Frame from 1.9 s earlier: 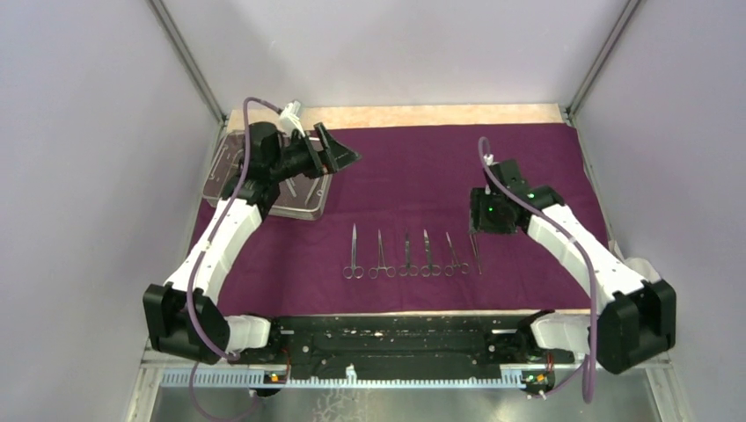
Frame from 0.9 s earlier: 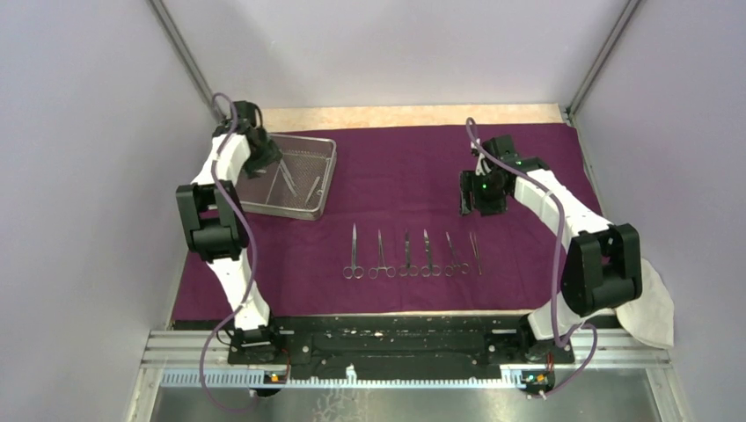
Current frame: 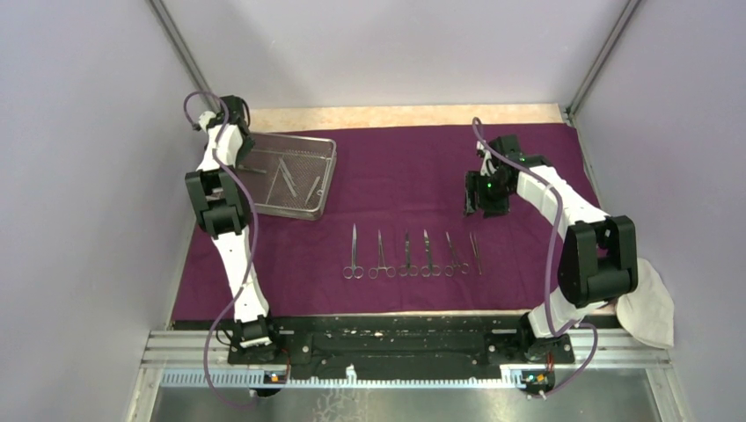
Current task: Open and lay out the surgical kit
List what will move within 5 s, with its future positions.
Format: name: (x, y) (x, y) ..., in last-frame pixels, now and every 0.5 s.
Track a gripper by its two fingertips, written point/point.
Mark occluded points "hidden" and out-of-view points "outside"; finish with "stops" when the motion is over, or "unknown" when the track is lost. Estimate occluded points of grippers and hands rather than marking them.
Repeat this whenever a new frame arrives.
steel tweezers: (246, 169) (246, 169) (243, 166) (263, 160) (332, 164) (401, 193) (402, 191) (431, 197) (487, 222) (490, 245) (491, 249)
robot's left gripper: (233, 168)/(243, 156) (237, 167)/(240, 163) (239, 170)/(240, 169) (255, 152)/(255, 152) (370, 167)/(370, 167) (404, 184)/(404, 184) (402, 181)/(402, 181) (380, 180)/(403, 175) (349, 170)/(376, 168) (323, 161)/(349, 157) (324, 162)/(351, 160)
robot's right gripper: (465, 215)/(483, 216) (466, 212)/(483, 213) (471, 212)/(488, 213) (473, 212)/(490, 213) (423, 211)/(439, 208) (400, 207)/(409, 206) (400, 199)/(402, 199) (424, 204)/(424, 204) (487, 237)/(487, 237) (491, 253)/(491, 253) (492, 255)/(492, 255)

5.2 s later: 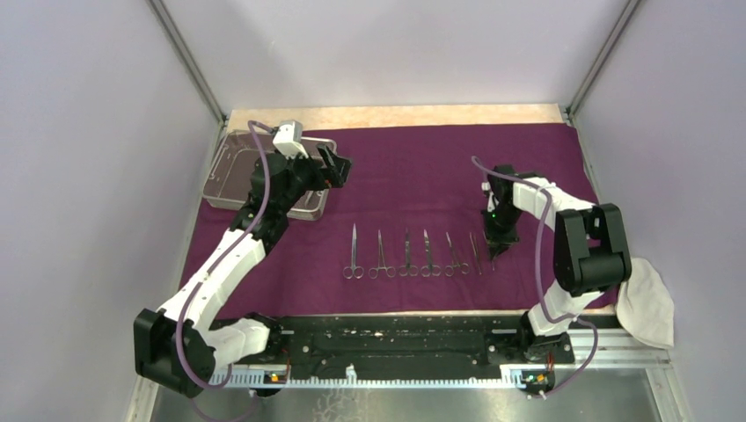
short steel tweezers: (312, 189) (312, 189) (312, 189) (312, 189) (312, 189) (312, 189) (312, 189) (311, 184) (309, 170) (319, 167) (387, 219)
robot's left gripper: (323, 161)/(351, 160) (323, 161)/(350, 159) (320, 160)/(347, 158) (301, 173)/(328, 164) (275, 185)/(303, 176) (277, 175)/(292, 170) (296, 199)/(316, 196) (299, 192)/(310, 191) (296, 172)/(296, 172) (319, 163)/(319, 163) (392, 227)/(392, 227)
robot's right gripper: (491, 257)/(491, 257) (491, 259)/(492, 259) (491, 260)/(492, 260) (487, 238)/(498, 239) (470, 209)/(488, 212) (466, 214)/(484, 217) (463, 217)/(481, 220) (462, 217)/(479, 219) (460, 217)/(477, 221) (446, 203)/(462, 197) (434, 226)/(436, 205)

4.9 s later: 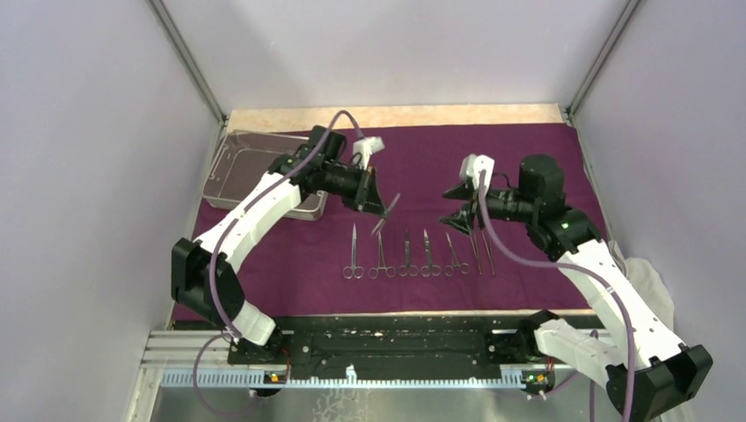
short steel tweezers: (386, 215) (389, 235) (392, 251) (394, 257) (408, 262) (465, 225) (480, 228) (477, 228) (473, 231) stops
robot's left gripper: (386, 213)/(386, 213) (396, 239)/(396, 239) (400, 247)/(400, 247) (400, 248)/(400, 248) (359, 204)/(377, 208) (316, 174)/(341, 172) (326, 182)/(349, 178) stops
robot's right gripper: (436, 216)/(441, 196) (413, 241)/(407, 222) (411, 244)/(405, 230) (405, 241)/(404, 239) (418, 264)/(418, 264) (473, 233)/(473, 233) (483, 236)/(483, 236) (479, 236)/(479, 236) stops

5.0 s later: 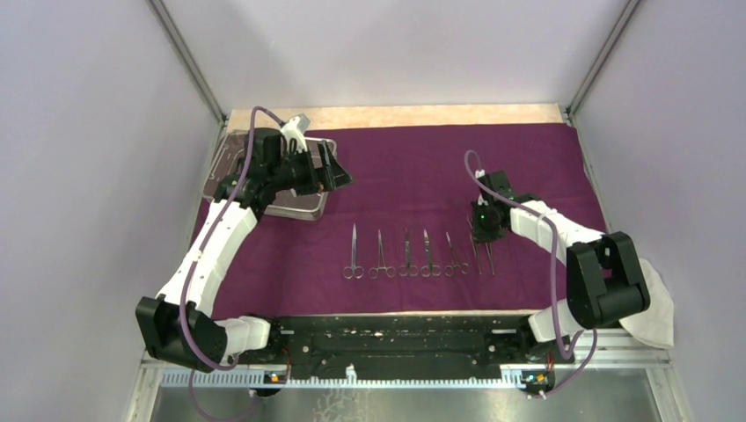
robot's left gripper: (330, 183)/(352, 179) (330, 183)/(352, 179) (306, 185)/(335, 179) (259, 177)/(283, 159) (242, 200)/(258, 183) (239, 200)/(251, 181) (232, 204)/(246, 185) (234, 210)/(247, 192) (237, 205)/(247, 191) (231, 202)/(238, 194) (233, 209)/(235, 207)
robot's right gripper: (475, 240)/(475, 240) (475, 241)/(476, 241) (468, 207)/(487, 207) (462, 207)/(482, 207) (458, 210)/(476, 211) (459, 208)/(476, 209) (458, 208)/(476, 209) (459, 211)/(476, 213) (459, 212)/(476, 213) (455, 216)/(471, 218) (458, 226)/(474, 228)

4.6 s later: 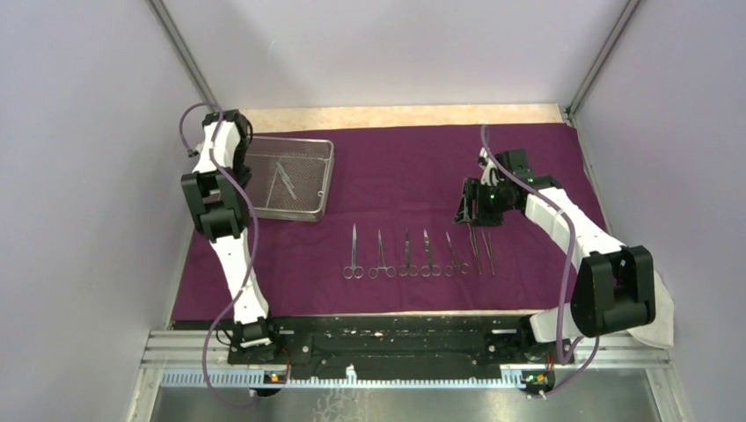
fine-tipped steel tweezers: hidden hidden hidden hidden hidden hidden (259, 195) (259, 194) (265, 183) (327, 175) (388, 166)
robot's left gripper: (232, 203)/(237, 198) (232, 209)/(235, 207) (233, 210)/(239, 204) (230, 211)/(238, 204) (234, 217)/(242, 208) (243, 195)/(251, 185) (244, 191)/(253, 177) (247, 194)/(248, 192) (250, 176)/(250, 176) (333, 152)/(333, 152) (406, 164)/(406, 164)
robot's right gripper: (455, 221)/(471, 224) (459, 226)/(475, 228) (460, 226)/(476, 228) (460, 226)/(477, 228) (461, 225)/(477, 227) (461, 219)/(477, 221) (458, 216)/(474, 219) (460, 212)/(476, 214) (464, 210)/(480, 211) (441, 189)/(453, 192) (422, 178)/(422, 174)

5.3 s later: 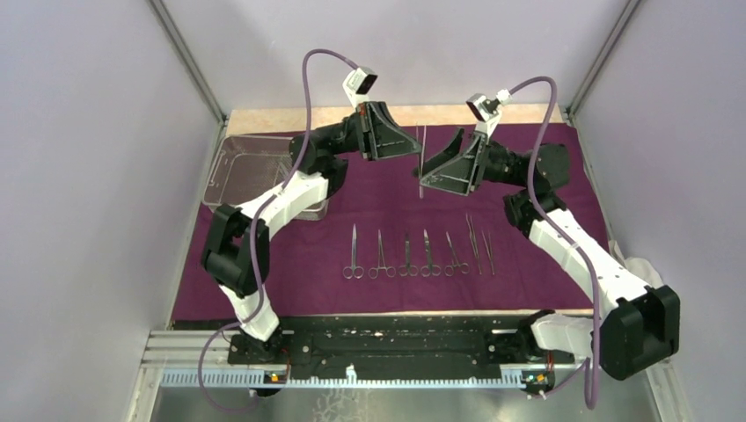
fine-tipped steel tweezers: (421, 161) (425, 162) (430, 164) (436, 164) (450, 169) (490, 205) (502, 232) (496, 233) (492, 232) stops
robot's left gripper: (422, 146)/(422, 146) (425, 141)/(425, 141) (433, 150)/(433, 150) (436, 152)/(433, 153) (418, 149)/(401, 165) (363, 132)/(382, 142) (349, 147)/(372, 155) (339, 143)/(364, 152) stops
robot's right gripper: (418, 178)/(411, 171) (423, 177)/(417, 174) (426, 177)/(422, 175) (425, 175)/(425, 175) (437, 164)/(437, 164) (495, 216)/(495, 216) (502, 239)/(502, 239) (496, 240)/(496, 240) (490, 237)/(490, 237) stops

